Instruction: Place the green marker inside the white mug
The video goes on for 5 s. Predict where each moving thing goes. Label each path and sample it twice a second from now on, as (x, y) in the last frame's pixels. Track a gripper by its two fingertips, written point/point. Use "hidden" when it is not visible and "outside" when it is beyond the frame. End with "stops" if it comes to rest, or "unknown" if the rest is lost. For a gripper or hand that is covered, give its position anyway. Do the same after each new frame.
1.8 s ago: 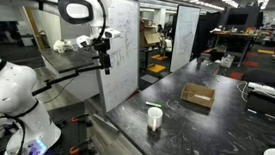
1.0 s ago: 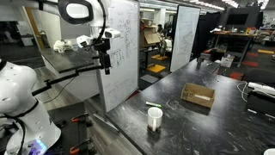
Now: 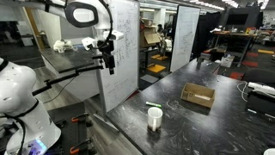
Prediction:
green marker: (153, 105) (153, 105) (153, 105) (153, 105) (153, 105) (153, 105) (154, 104) (154, 104) (154, 101) (153, 98) (146, 94)
gripper: (112, 74)/(108, 68) (126, 72)/(122, 66) (134, 82)/(134, 75) (144, 88)/(144, 81) (146, 98)/(147, 90) (148, 104)/(148, 96) (149, 105)/(150, 99) (150, 104)/(150, 103) (150, 103)/(150, 101) (149, 99)/(149, 98) (140, 94)/(140, 92)

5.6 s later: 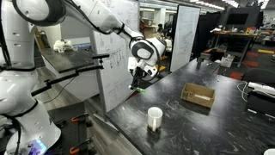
green marker: (137, 89) (133, 92) (132, 97) (131, 99) (131, 101) (133, 101) (138, 101) (141, 102) (141, 103) (141, 106) (146, 108)
gripper: (132, 89)/(132, 87) (128, 92)/(128, 90) (126, 96)/(126, 94) (126, 100)/(126, 97) (124, 101)/(124, 98) (128, 102)/(128, 99) (132, 100)/(131, 98) (136, 102)/(136, 100) (136, 102)/(136, 100) (136, 105)/(136, 102) (141, 107)/(141, 105)

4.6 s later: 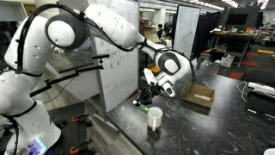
green marker: (141, 106) (147, 108) (149, 108) (149, 108) (150, 111) (153, 117) stops
gripper: (137, 105)/(136, 103) (142, 107)/(142, 105) (145, 107)/(144, 105) (145, 107)/(144, 105) (145, 107)/(144, 105) (147, 110)/(145, 102) (154, 109)/(151, 99) (164, 102)/(159, 93) (156, 104)/(151, 95) (135, 106)/(131, 98) (131, 107)/(126, 98)

